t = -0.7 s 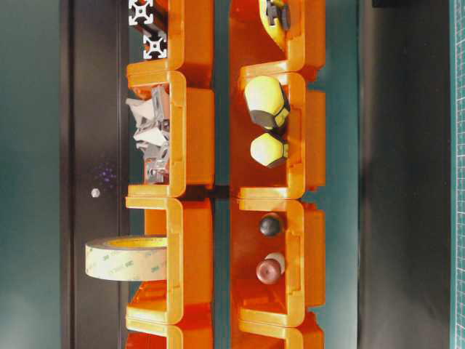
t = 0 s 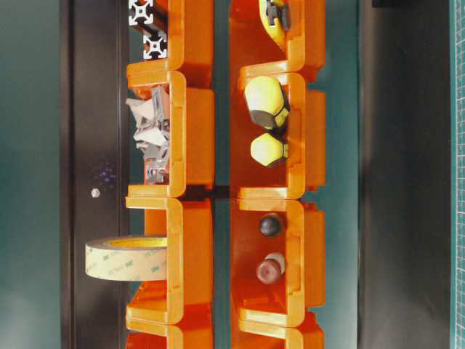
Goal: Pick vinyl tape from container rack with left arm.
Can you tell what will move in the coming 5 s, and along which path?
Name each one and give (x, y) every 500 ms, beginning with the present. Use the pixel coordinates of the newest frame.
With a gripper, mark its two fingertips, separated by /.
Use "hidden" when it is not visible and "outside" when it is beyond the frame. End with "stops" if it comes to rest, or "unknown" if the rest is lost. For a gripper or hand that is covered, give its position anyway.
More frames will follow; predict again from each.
red vinyl tape roll: (151, 345) (151, 345) (151, 345) (145, 344) (128, 342) (111, 340) (38, 327) (162, 276) (378, 223) hidden hidden
black robot gripper: outside outside outside outside outside outside outside (254, 244)/(292, 260) (370, 230)/(393, 248) (459, 219)/(464, 246) (363, 267)/(372, 288)

